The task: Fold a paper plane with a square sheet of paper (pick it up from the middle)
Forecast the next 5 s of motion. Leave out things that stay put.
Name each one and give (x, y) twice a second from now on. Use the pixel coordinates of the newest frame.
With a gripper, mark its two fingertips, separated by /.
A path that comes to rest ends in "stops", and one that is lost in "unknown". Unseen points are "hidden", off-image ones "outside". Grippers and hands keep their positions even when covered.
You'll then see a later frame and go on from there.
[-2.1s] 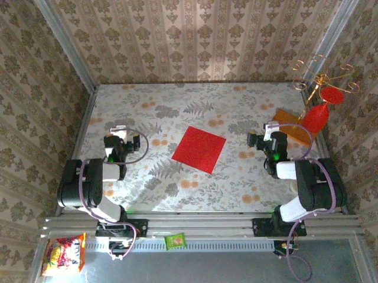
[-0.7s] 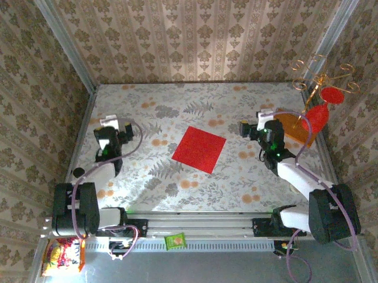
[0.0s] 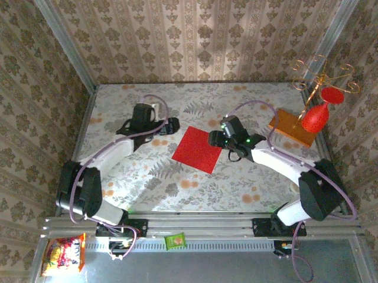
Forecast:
red square paper sheet: (199, 149) (199, 149) (196, 149) (192, 153) (188, 156) (186, 157) (186, 157) (187, 157) (184, 152) (190, 140) (196, 151)
robot's left gripper: (159, 125)/(176, 123) (169, 134)/(186, 131) (159, 136)/(175, 129) (161, 141)/(177, 136) (170, 150)/(189, 150) (180, 152)/(197, 159) (179, 154)/(196, 160) (179, 154)/(196, 161) (177, 154)/(186, 156) (188, 138)/(193, 137) (189, 153)/(194, 152)
robot's right gripper: (213, 136)/(227, 138) (207, 148)/(216, 151) (201, 151)/(210, 151) (193, 159)/(201, 157) (205, 148)/(219, 150) (219, 149)/(235, 155) (220, 150)/(235, 155) (220, 150)/(235, 156) (220, 150)/(236, 156) (218, 141)/(232, 148) (211, 145)/(219, 148)

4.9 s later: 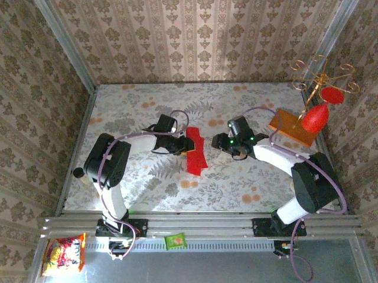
red square paper sheet: (196, 151) (195, 153) (194, 155) (193, 156) (193, 157) stops
robot's left gripper: (191, 150)/(195, 149) (187, 156)/(192, 155) (187, 156)/(193, 155) (180, 157)/(191, 153) (182, 158)/(189, 156) (182, 159)/(188, 158) stops
robot's right gripper: (214, 143)/(223, 146) (199, 148)/(202, 149) (200, 154)/(201, 154) (199, 154)/(201, 154) (201, 155)/(203, 156) (208, 148)/(212, 150) (210, 150)/(213, 152) stops

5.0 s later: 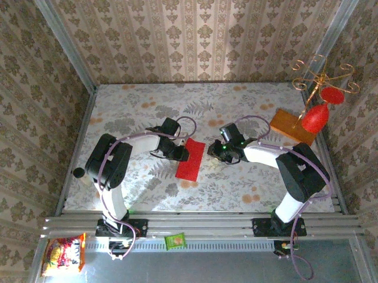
robot's left gripper: (183, 159)/(187, 160) (183, 160)/(187, 160) (183, 160)/(187, 160) (183, 160)/(187, 160) (183, 160)/(187, 160) (176, 151)/(181, 150) (188, 155)/(189, 154) (190, 160)/(190, 160) (187, 160)/(187, 160) (171, 161)/(171, 161) (190, 158)/(190, 158)
robot's right gripper: (210, 152)/(213, 154) (208, 152)/(212, 154) (206, 154)/(209, 155) (196, 157)/(197, 157) (197, 159)/(198, 160) stops

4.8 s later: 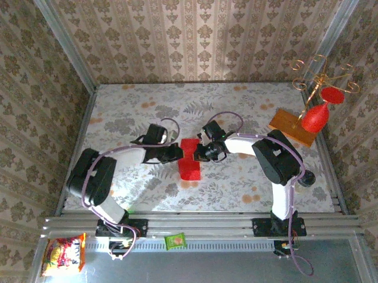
robot's left gripper: (183, 156)/(184, 156) (185, 157)/(186, 157) (181, 152)/(181, 152) (187, 152)/(187, 152) (177, 145)/(177, 145) (189, 150)/(189, 150) (172, 144)/(172, 144) (185, 144)/(185, 144) (183, 144)/(183, 144) (172, 136)/(172, 136) (189, 156)/(189, 156)

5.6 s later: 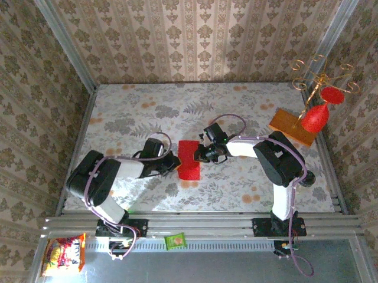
robot's left gripper: (180, 163)/(181, 163) (184, 160)/(184, 160) (180, 169)/(180, 169) (180, 167)/(180, 167) (182, 172)/(182, 172) (175, 176)/(176, 176) (183, 175)/(183, 175) (173, 172)/(173, 171) (183, 154)/(186, 153) (189, 151)/(192, 150) (188, 153)/(190, 152)
robot's right gripper: (198, 160)/(198, 160) (198, 160)/(198, 161) (198, 161)/(198, 161) (198, 160)/(198, 160) (198, 161)/(198, 161) (198, 160)/(198, 160) (198, 160)/(198, 160) (197, 159)/(198, 159) (200, 155)/(206, 157) (210, 154)/(217, 158) (213, 161)/(220, 165)

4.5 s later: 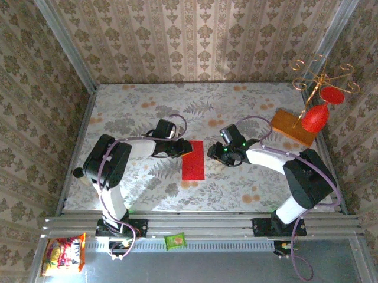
robot's right gripper: (210, 154)/(217, 158) (213, 161)/(220, 165) (206, 167)/(212, 170) (203, 170)/(209, 173) (203, 170)/(209, 173) (203, 174)/(207, 176) (201, 176)/(206, 178) (198, 173)/(202, 175) (200, 174)/(205, 176) stops

